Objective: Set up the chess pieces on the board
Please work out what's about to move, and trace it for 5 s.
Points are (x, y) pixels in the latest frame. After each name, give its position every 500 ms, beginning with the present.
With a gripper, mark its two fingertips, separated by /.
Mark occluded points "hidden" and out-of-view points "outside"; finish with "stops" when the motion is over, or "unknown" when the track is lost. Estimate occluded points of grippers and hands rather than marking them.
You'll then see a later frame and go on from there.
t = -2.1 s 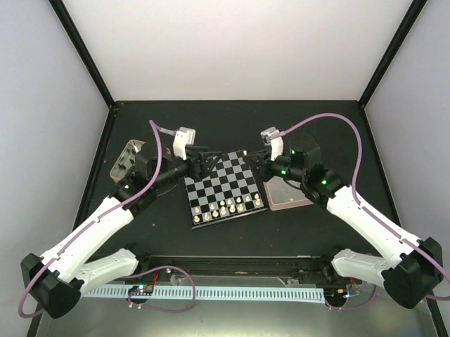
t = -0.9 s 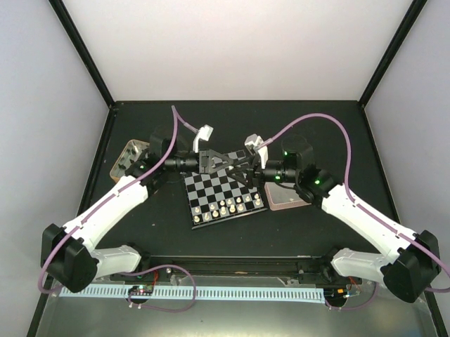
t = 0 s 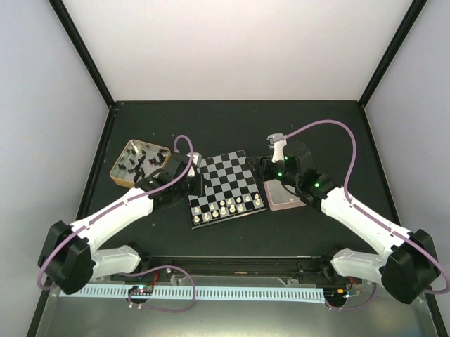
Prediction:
white chess pawn: (205, 186) hidden hidden hidden hidden hidden hidden (203, 209) stops
left gripper: (207, 183)/(206, 190) (207, 199)/(205, 206) (207, 206)/(202, 210) (207, 206)/(202, 210) (207, 206)/(202, 210) (207, 206)/(201, 210) (207, 196)/(203, 203) (207, 187)/(204, 197) (197, 174)/(194, 187) (196, 162)/(194, 176) (196, 150)/(193, 164)
right gripper: (248, 161)/(251, 170) (250, 163)/(253, 172) (252, 164)/(255, 173) (252, 164)/(255, 173) (251, 164)/(254, 173) (251, 164)/(254, 173) (257, 164)/(259, 174) (263, 164)/(264, 175) (283, 171)/(281, 181) (289, 178)/(291, 186) (296, 185)/(302, 192)

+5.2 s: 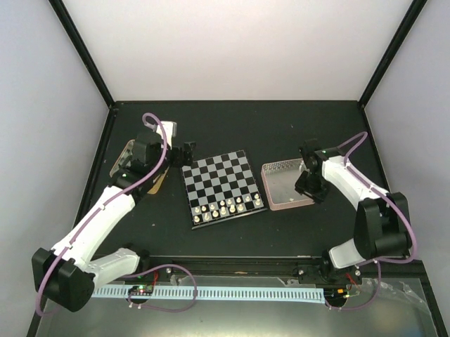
pink metal tray: (288, 184) (288, 178) (289, 172) stops
left gripper: (195, 145)/(193, 159) (198, 132)/(196, 146) (200, 119)/(198, 133) (203, 111)/(201, 124) (203, 113)/(200, 127) (201, 116)/(197, 130) (199, 118)/(195, 132) (199, 118)/(195, 132) (199, 118)/(195, 132) (199, 118)/(195, 132) (206, 121)/(201, 134)
right gripper: (299, 188)/(307, 194) (301, 173)/(308, 178) (303, 157)/(309, 162) (301, 152)/(308, 157) (294, 163)/(307, 166) (292, 169)/(306, 172) (289, 169)/(304, 173) (290, 171)/(303, 175) (299, 175)/(308, 178) (296, 170)/(302, 173) (282, 155)/(285, 159)

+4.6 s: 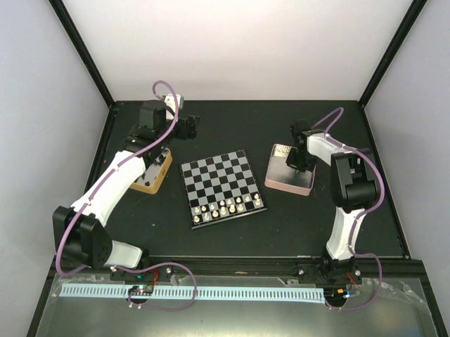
white chess knight: (297, 171) hidden (231, 141) (225, 140) (222, 134) (222, 126) (217, 121) (217, 122) (222, 129) (233, 155) (249, 194)
left gripper: (199, 118)/(195, 132) (208, 121)/(202, 134) (225, 128)/(220, 135) (224, 132)/(221, 138) (224, 129)/(221, 135) (222, 119)/(220, 127) (220, 115)/(217, 124) (219, 115)/(216, 125) (214, 123)/(210, 137) (203, 132)/(199, 145) (186, 142)/(183, 150)
right gripper: (294, 168)/(300, 171) (278, 151)/(281, 155) (233, 141)/(234, 145) (225, 138)/(226, 143) (221, 130)/(223, 135) (220, 116)/(224, 123) (220, 118)/(222, 123) (217, 119)/(219, 124) (224, 127)/(225, 131) (234, 152)/(236, 155) (246, 192)/(252, 191)

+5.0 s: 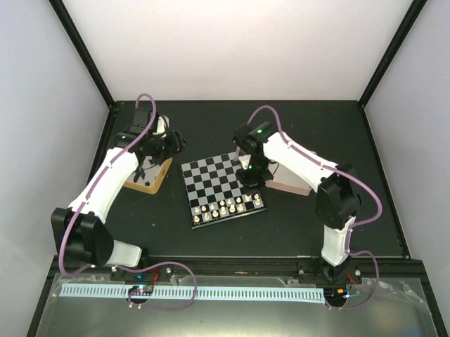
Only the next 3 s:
white chess knight: (249, 194) (249, 201) (249, 205) stops
left gripper: (186, 142)/(184, 150) (185, 144)/(182, 151) (184, 145)/(181, 152) (184, 145)/(181, 152) (183, 144)/(181, 151) (162, 151)/(171, 163) (143, 159)/(162, 173)
right gripper: (246, 192)/(252, 191) (246, 199)/(252, 198) (246, 203)/(252, 201) (245, 203)/(252, 201) (246, 199)/(255, 198) (269, 184)/(273, 192) (293, 171)/(293, 189)

